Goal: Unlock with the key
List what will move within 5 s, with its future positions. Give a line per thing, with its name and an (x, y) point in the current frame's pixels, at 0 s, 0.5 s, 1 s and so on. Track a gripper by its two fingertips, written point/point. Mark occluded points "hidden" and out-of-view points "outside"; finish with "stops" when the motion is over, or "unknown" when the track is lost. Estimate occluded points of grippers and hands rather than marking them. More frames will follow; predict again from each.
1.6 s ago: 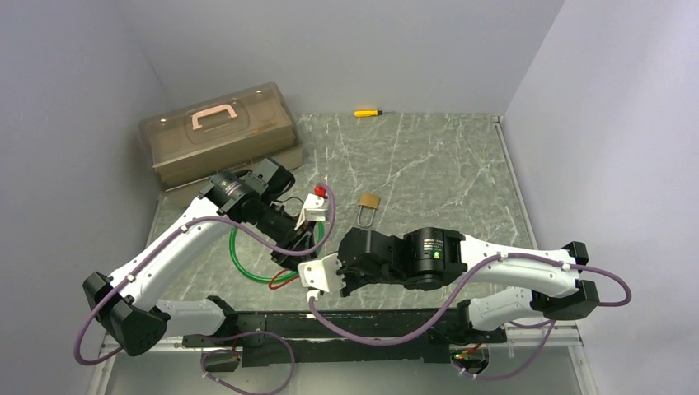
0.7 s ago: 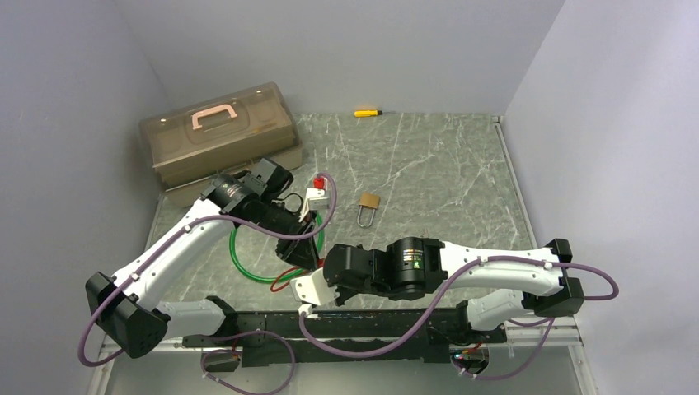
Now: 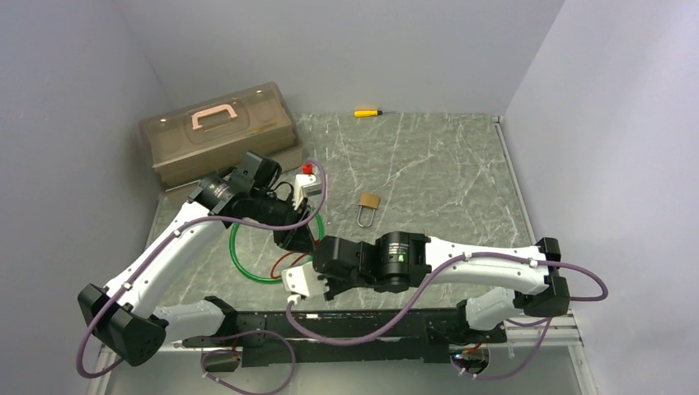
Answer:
red cable padlock: (296, 261) (295, 265) (294, 269) (294, 269) (295, 268) (295, 264) (295, 257) (292, 249) (293, 242) stops
robot's left gripper: (315, 246)/(317, 252) (318, 260)/(316, 266) (317, 256)/(315, 262) (317, 256)/(316, 261) (317, 253)/(315, 258) (316, 252)/(315, 257) (316, 250)/(315, 255) (309, 244)/(308, 253) (305, 231)/(305, 242) (310, 230)/(310, 240) (313, 232)/(312, 243)
robot's right gripper: (335, 265)/(335, 264) (335, 254)/(335, 253) (331, 256)/(331, 255) (330, 253)/(330, 252) (333, 259)/(333, 258) (334, 258)/(334, 257) (333, 259)/(333, 257) (335, 258)/(335, 257) (332, 265)/(332, 264) (339, 253)/(339, 252) (330, 249)/(330, 248)

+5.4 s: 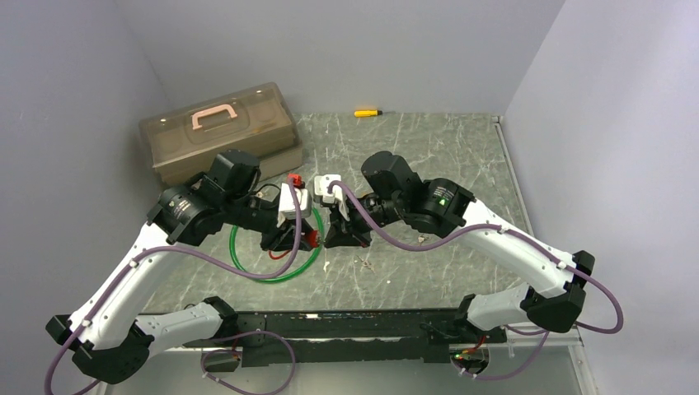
red cable padlock: (297, 243) (300, 249) (305, 258) (300, 271) (294, 284) stops
robot's left gripper: (312, 236)/(312, 246) (314, 240)/(313, 250) (320, 245)/(318, 253) (316, 261)/(313, 268) (307, 279)/(301, 287) stops
robot's right gripper: (325, 244)/(325, 243) (330, 241)/(330, 240) (355, 243)/(355, 242) (349, 257)/(348, 256) (343, 286)/(343, 285) (333, 285)/(332, 284) (324, 282)/(324, 281) (320, 283)/(319, 282) (323, 284)/(322, 283) (324, 278)/(323, 277) (326, 274)/(325, 273)

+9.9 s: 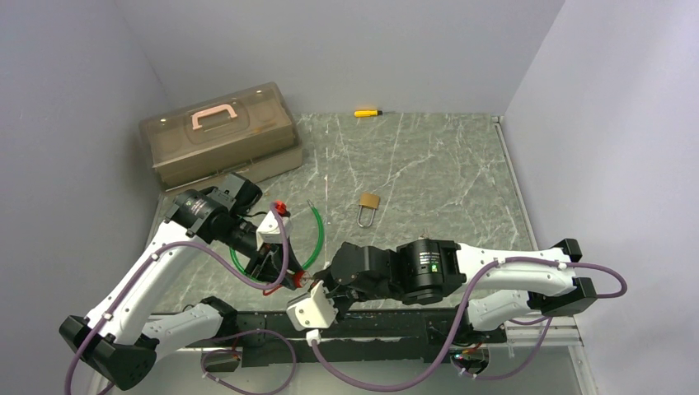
robot's left gripper: (302, 277)/(297, 286) (302, 276)/(297, 285) (300, 275)/(296, 284) (300, 274)/(297, 283) (300, 272)/(297, 281) (300, 272)/(297, 280) (302, 265)/(300, 273) (308, 266)/(305, 274) stops
robot's right gripper: (315, 276)/(315, 275) (315, 274)/(314, 273) (315, 272)/(314, 271) (314, 272)/(314, 271) (313, 270)/(313, 269) (307, 271)/(307, 270) (309, 266)/(309, 265) (313, 270)/(307, 250) (315, 277)/(306, 255) (322, 272)/(313, 247) (311, 268)/(306, 255)

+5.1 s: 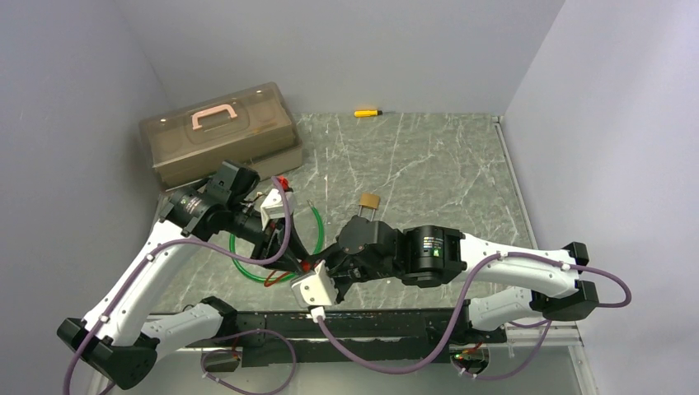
red cable padlock: (292, 272) (293, 260) (283, 246) (277, 237) (278, 236) (281, 237) (284, 237) stops
robot's left gripper: (309, 263)/(305, 271) (303, 230)/(292, 269) (311, 230)/(305, 259) (304, 227)/(303, 242) (300, 234)/(299, 247) (300, 239)/(298, 250) (298, 238)/(298, 241) (298, 233)/(298, 236) stops
robot's right gripper: (309, 264)/(308, 262) (311, 259)/(309, 254) (302, 242)/(302, 236) (303, 237)/(304, 230) (301, 240)/(301, 233) (300, 244)/(300, 237) (303, 249)/(303, 225) (318, 230)/(319, 211) (318, 231)/(318, 218) (314, 234)/(313, 225) (312, 231)/(312, 230)

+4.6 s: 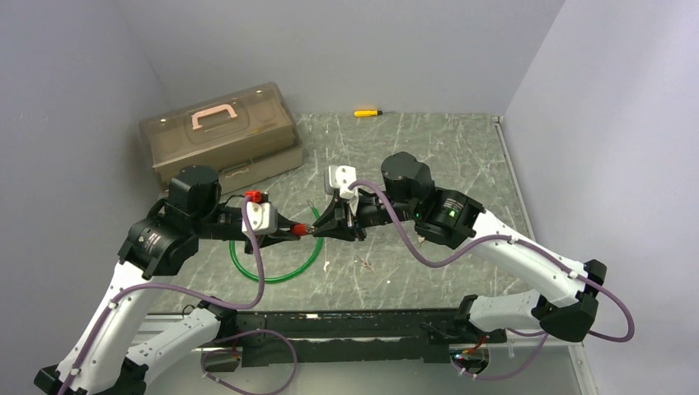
red cable padlock: (286, 230) (285, 232) (278, 226) (273, 215) (264, 204) (268, 200) (285, 208) (297, 203) (303, 214) (295, 224) (293, 223)
small silver key: (310, 230) (309, 234) (301, 227) (297, 218) (297, 208) (303, 203) (314, 210) (322, 203) (329, 213) (322, 215) (320, 214)
robot's left gripper: (300, 231)/(300, 234) (299, 233)/(299, 236) (290, 227)/(291, 230) (284, 213)/(284, 217) (284, 199)/(284, 202) (286, 196)/(286, 199) (300, 204)/(300, 206) (310, 201)/(310, 204) (316, 215)/(316, 218) (313, 219)/(313, 222) (311, 218)/(311, 221)
robot's right gripper: (313, 233)/(313, 226) (312, 231)/(312, 231) (302, 227)/(302, 226) (296, 215)/(296, 214) (295, 203)/(295, 203) (296, 200)/(296, 199) (312, 187)/(320, 173) (334, 219)/(336, 186) (324, 221)/(324, 195) (309, 221)/(308, 211) (311, 218)/(311, 213)

